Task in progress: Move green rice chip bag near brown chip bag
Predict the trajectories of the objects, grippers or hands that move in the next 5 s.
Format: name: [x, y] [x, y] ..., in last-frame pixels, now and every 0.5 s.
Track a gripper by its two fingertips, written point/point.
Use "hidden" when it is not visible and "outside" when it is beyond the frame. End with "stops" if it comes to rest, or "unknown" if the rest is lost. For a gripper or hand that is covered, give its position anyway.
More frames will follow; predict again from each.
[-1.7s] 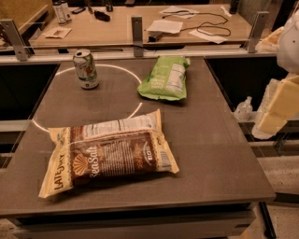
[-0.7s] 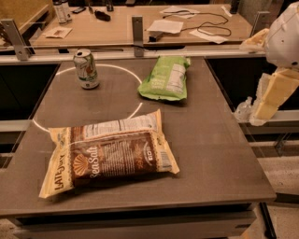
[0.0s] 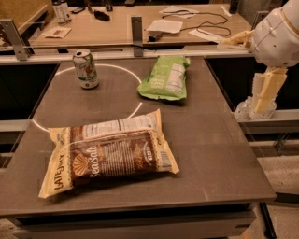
robot gripper with yellow fingers: [218, 45]/[255, 116] [212, 49]/[254, 117] [208, 52]/[251, 117] [205, 50]/[247, 111] [207, 39]/[248, 96] [192, 49]/[235, 95] [185, 49]/[229, 93] [180, 45]/[224, 88] [172, 43]/[218, 84] [172, 50]/[219, 85] [173, 53]/[219, 88]

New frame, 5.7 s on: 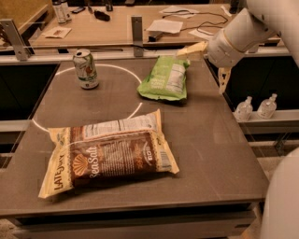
green rice chip bag: [167, 79] [167, 79] [167, 79] [167, 79] [167, 79] [167, 79] [168, 80] [165, 76] [170, 73] [174, 82] [173, 96]
robot gripper with yellow fingers: [176, 56]/[221, 93] [169, 63]/[215, 100] [164, 63]/[210, 98] [158, 59]/[206, 92] [153, 62]/[201, 91] [148, 69]/[196, 94] [154, 75]/[193, 94] [157, 73]/[184, 85] [164, 70]/[186, 81] [168, 77]/[193, 87] [166, 92]/[193, 102]

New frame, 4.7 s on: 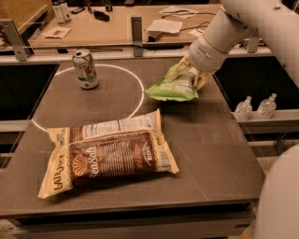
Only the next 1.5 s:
green rice chip bag: [176, 84] [172, 101] [164, 109] [157, 112]
brown chip bag: [108, 152] [102, 155] [98, 157] [97, 158]
robot gripper with yellow fingers: [169, 79]/[195, 89] [164, 99]/[192, 109] [156, 108]/[185, 119] [149, 111]/[178, 122]

